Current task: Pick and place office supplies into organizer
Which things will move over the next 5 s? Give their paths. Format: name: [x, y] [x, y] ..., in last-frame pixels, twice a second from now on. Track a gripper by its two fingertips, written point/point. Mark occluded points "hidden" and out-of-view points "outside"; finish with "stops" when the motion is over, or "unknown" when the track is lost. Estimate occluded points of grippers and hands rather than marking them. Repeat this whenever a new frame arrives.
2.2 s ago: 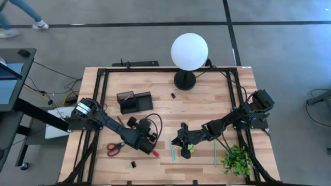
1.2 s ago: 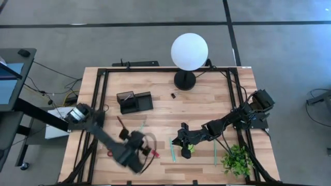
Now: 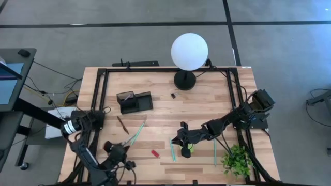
robot's left gripper: [129, 146]/[129, 146] [130, 149]/[131, 150] [131, 144]/[134, 147] [132, 140]/[136, 143] [135, 138]/[138, 141] [137, 137]/[140, 139] [138, 136]/[141, 138] [138, 137]/[141, 140] stops

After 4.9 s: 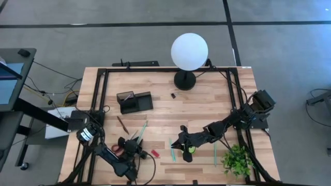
mint green pen: [141, 134] [144, 134] [147, 135] [149, 135] [153, 133] [156, 131] [159, 129] [159, 129] [156, 129] [145, 106] [134, 91]
robot's left gripper: [138, 139]/[142, 142] [141, 139]/[141, 140] [143, 138]/[143, 138] [146, 138]/[146, 138] [151, 139]/[151, 139] [152, 138]/[152, 138] [152, 137]/[152, 137] [152, 136]/[152, 137] [153, 137]/[154, 138] [142, 127]/[142, 127] [127, 118]/[127, 118]
robot's right gripper: [171, 148]/[171, 146] [172, 150]/[172, 148] [172, 150]/[172, 148] [172, 149]/[171, 147] [160, 139]/[159, 138] [157, 135]/[157, 131] [153, 134]/[153, 129] [153, 132]/[153, 131] [152, 128]/[152, 127] [142, 104]/[143, 103] [129, 89]/[129, 89]

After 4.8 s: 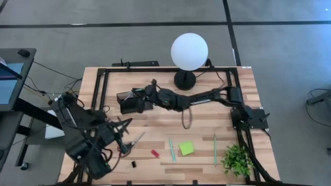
mint green pen: [137, 91] [130, 90] [127, 95] [128, 97] [129, 98] stops
light blue pen: [172, 150] [172, 150] [172, 150] [172, 150] [172, 150] [172, 150] [172, 150] [172, 150] [172, 150] [173, 149] [178, 143]
green sticky note pad: [186, 148] [186, 148] [186, 148] [186, 148] [186, 148] [186, 148] [186, 148] [186, 148] [186, 148] [187, 147] [191, 143]
robot's left gripper: [132, 118]/[132, 118] [122, 126]/[122, 126] [120, 128]/[120, 128] [120, 128]/[120, 128] [121, 128]/[121, 128] [121, 130]/[121, 130] [125, 141]/[125, 141] [129, 151]/[129, 151] [131, 153]/[131, 153] [132, 153]/[132, 153] [132, 150]/[132, 151]
robot's right gripper: [132, 90]/[132, 90] [127, 88]/[128, 87] [126, 92]/[126, 91] [128, 95]/[128, 94] [127, 97]/[130, 92] [133, 100]/[137, 94] [151, 118]/[154, 112] [178, 138]/[182, 134] [171, 156]/[174, 151] [168, 163]/[170, 160] [174, 149]/[177, 146]

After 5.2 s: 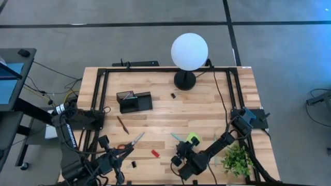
green sticky note pad: [193, 139] [193, 139] [193, 139] [193, 139] [193, 136] [193, 134] [193, 134] [192, 132] [192, 130] stops
robot's right gripper: [177, 145]/[180, 143] [183, 153]/[186, 150] [187, 153]/[190, 150] [187, 150]/[190, 147] [186, 145]/[191, 140] [184, 146]/[189, 140] [184, 146]/[189, 140] [183, 140]/[188, 135] [180, 142]/[185, 136] [183, 143]/[187, 138] [180, 139]/[183, 135]

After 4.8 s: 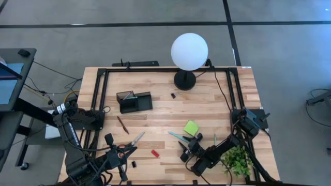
light blue pen: [179, 137] [177, 138] [174, 139] [170, 142] [167, 143] [164, 141] [164, 141] [163, 141] [163, 139] [159, 134] hidden
robot's left gripper: [137, 147]/[137, 147] [137, 147]/[137, 147] [139, 145]/[139, 145] [147, 140]/[147, 140] [157, 136]/[157, 141] [160, 138]/[158, 143] [161, 136]/[160, 142] [161, 139]/[161, 141] [160, 139]/[160, 139] [154, 135]/[154, 135] [141, 116]/[141, 116]
robot's right gripper: [181, 142]/[185, 137] [177, 142]/[179, 140] [177, 143]/[177, 142] [170, 143]/[171, 142] [163, 143]/[164, 142] [162, 142]/[163, 141] [162, 141]/[163, 140] [162, 141]/[162, 139] [162, 141]/[163, 139] [167, 140]/[169, 138] [184, 155]/[185, 152]

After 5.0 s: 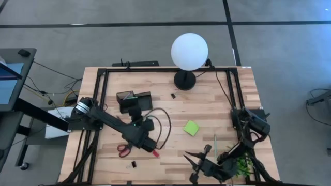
light blue pen: hidden hidden hidden [128, 86] [123, 90] [120, 91] [123, 95] [125, 97] stops
robot's left gripper: [141, 116]/[141, 116] [141, 100]/[141, 100] [121, 95]/[121, 95] [126, 87]/[126, 87] [123, 90]/[123, 90] [121, 90]/[121, 90] [120, 91]/[123, 92] [126, 91]/[130, 92] [143, 102]/[145, 106] [163, 128]/[163, 132] [206, 145]/[206, 150]
robot's right gripper: [184, 155]/[185, 152] [186, 160]/[188, 157] [186, 160]/[187, 157] [182, 155]/[183, 153] [182, 155]/[183, 153] [181, 154]/[182, 151] [180, 155]/[182, 152] [185, 150]/[187, 148] [193, 162]/[194, 159] [196, 145]/[197, 142] [200, 145]/[201, 142]

